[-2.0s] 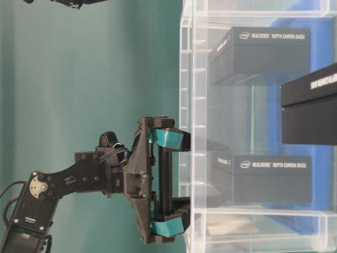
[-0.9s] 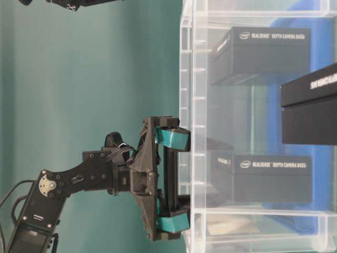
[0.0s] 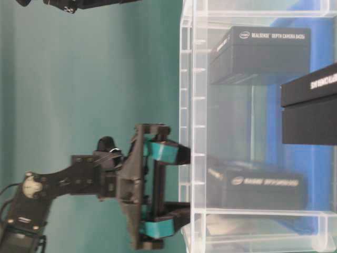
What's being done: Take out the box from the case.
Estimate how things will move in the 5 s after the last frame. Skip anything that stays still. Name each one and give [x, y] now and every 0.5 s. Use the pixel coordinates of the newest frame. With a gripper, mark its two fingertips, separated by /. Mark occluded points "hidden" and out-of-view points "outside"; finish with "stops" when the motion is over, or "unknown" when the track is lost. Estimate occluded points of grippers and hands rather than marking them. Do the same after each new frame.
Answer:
black RealSense camera box: [255, 184] [199, 174] [115, 178] [103, 181] [103, 181] [103, 182] [105, 183] [100, 199] [96, 215] [134, 226] [172, 236]
robot's left gripper: [218, 199]/[220, 164] [171, 187]/[171, 151] [97, 192]/[94, 155] [82, 195]/[78, 158] [82, 196]/[79, 159] [82, 196]/[78, 158] [82, 196]/[79, 159] [81, 204]/[78, 161] [67, 236]/[66, 182] outside/[46, 199] outside/[61, 205]

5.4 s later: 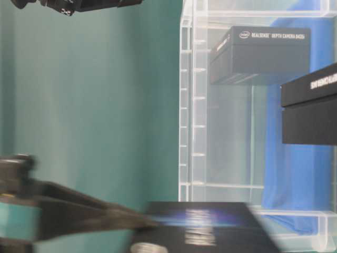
black RealSense camera box: [203, 245] [311, 252] [325, 252] [325, 243] [324, 239] stops
robot's left gripper: outside/[131, 225] outside outside outside/[305, 228] outside/[301, 220] outside/[194, 202] outside/[38, 196] outside/[43, 224] outside outside outside
robot's right gripper: [136, 8]/outside [136, 7]/outside [137, 6]/outside [138, 6]/outside [138, 6]/outside [138, 6]/outside [136, 7]/outside [138, 0]/outside outside outside outside

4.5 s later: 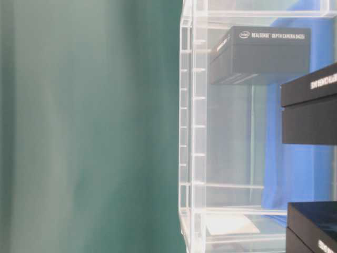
robot's right gripper: outside outside outside outside outside [145, 39]/outside [148, 86]/[155, 32] [151, 91]/[158, 36] [151, 91]/[158, 36] [152, 90]/[159, 35] [172, 90]/[177, 35]

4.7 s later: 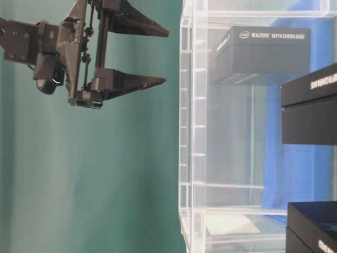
black RealSense camera box: [261, 56] [261, 56] [261, 56] [261, 56] [261, 56] [260, 56] [260, 54] [259, 53] [242, 49] [195, 45] [161, 45]
robot's right gripper: [156, 88]/[163, 33] [183, 89]/[187, 34] [201, 89]/[206, 34] [213, 94]/[219, 39] [223, 95]/[227, 40] [223, 91]/[227, 43] [228, 84]/[231, 44] [225, 87]/[229, 46] [205, 77]/[207, 36] [161, 73]/[164, 33] [123, 72]/[125, 30]

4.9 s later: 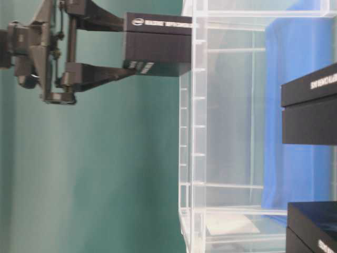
black RealSense camera box: [164, 45] [149, 45] [134, 44] [131, 44] [131, 44] [131, 44] [129, 40] [122, 24] [114, 6] [125, 0] [190, 0]
robot's right gripper: [130, 72]/[133, 31] [104, 70]/[106, 28] [100, 72]/[102, 30] [100, 72]/[102, 30] [100, 72]/[102, 30] [99, 72]/[102, 30] [97, 68]/[98, 25] [87, 64]/[89, 15] [66, 29]/outside [62, 13]/outside [142, 18]/outside

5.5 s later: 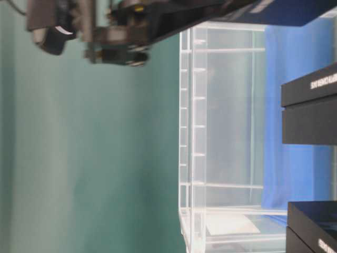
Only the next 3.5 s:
black RealSense camera box: [287, 0] [301, 0] [315, 0] [324, 0] stops
robot's right gripper: [246, 1]/outside outside outside outside [263, 2]/outside [159, 9]/outside [112, 3]/outside outside

